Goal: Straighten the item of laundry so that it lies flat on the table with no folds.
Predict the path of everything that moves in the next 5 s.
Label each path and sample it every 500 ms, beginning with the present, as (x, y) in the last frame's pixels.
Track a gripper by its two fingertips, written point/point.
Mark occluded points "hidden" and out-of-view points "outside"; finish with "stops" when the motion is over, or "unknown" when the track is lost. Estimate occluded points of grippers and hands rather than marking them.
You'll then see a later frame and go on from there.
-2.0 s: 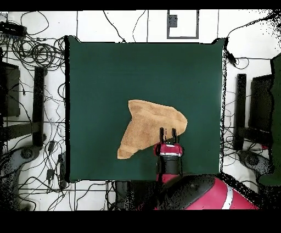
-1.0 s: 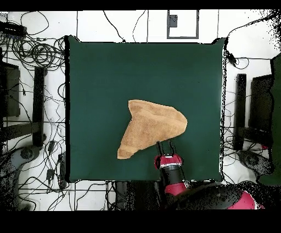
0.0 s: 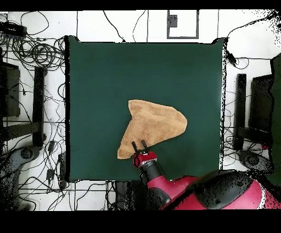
tan towel: (149, 126) (149, 126) (149, 126) (150, 130) (150, 130) (150, 130) (149, 129) (144, 127) (141, 126) stops
robot gripper: (133, 142)/(143, 141) (136, 134)/(145, 134) (137, 139)/(146, 139) (149, 150)/(157, 152) (159, 155)/(166, 158) (157, 152)/(164, 155) (149, 149)/(157, 151) (134, 146)/(144, 146) (130, 146)/(140, 146) (137, 146)/(146, 147) (142, 141)/(152, 142)

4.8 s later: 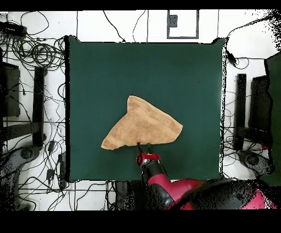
robot gripper: (139, 143)/(148, 144) (147, 139)/(158, 140) (151, 138)/(162, 138) (159, 141)/(169, 141) (174, 153)/(184, 154) (195, 170)/(207, 171) (203, 178)/(215, 179) (192, 167)/(202, 168) (181, 156)/(190, 157) (174, 153)/(182, 153) (168, 153)/(176, 153)

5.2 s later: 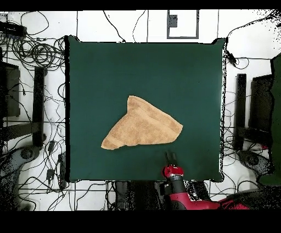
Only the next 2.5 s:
robot gripper: (166, 153)/(173, 153) (160, 152)/(168, 152) (159, 151)/(168, 149) (159, 151)/(169, 148) (161, 151)/(173, 147) (165, 149)/(177, 146)

